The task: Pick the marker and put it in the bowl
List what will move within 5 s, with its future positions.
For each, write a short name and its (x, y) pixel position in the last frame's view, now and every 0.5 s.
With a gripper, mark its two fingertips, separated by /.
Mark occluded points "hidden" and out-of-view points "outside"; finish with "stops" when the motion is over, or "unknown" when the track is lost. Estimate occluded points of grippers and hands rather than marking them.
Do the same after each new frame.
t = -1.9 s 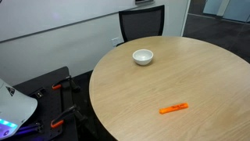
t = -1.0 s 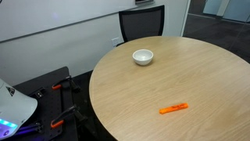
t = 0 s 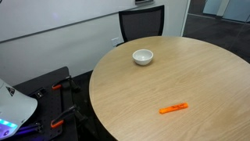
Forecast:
gripper: outside (93, 2)/(96, 2) (117, 27)/(114, 22) (130, 57)/(126, 44) (136, 69)/(132, 54) (139, 72)/(134, 57) (157, 87)/(149, 70) (170, 98)/(160, 81) (173, 106)/(165, 88) (179, 111)/(169, 92) (181, 114)/(170, 96)

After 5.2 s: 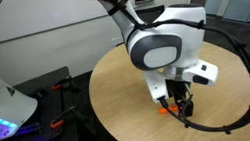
orange marker: (173, 108) (173, 108) (173, 108) (174, 107) (173, 100) (166, 78) (159, 60) (154, 49) (151, 43) (148, 43) (146, 46)
gripper: (181, 116)/(170, 98) (181, 117)/(172, 101) (181, 117)/(173, 103) (178, 111)/(176, 107) (178, 104)/(176, 100) (172, 80)/(170, 77) (162, 60)/(160, 59) (157, 48)/(155, 47) (155, 42)/(153, 41) (150, 43)/(148, 42) (149, 45)/(147, 44)

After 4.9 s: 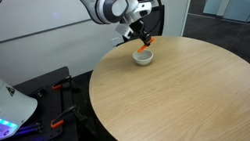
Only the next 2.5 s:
orange marker: (146, 45) (146, 48) (147, 51) (146, 52) (146, 53) (146, 54)
gripper: (149, 45)/(147, 44) (151, 47)/(149, 47) (149, 50)/(148, 50) (154, 45)/(148, 42) (154, 41)/(147, 37) (153, 37)/(146, 33)

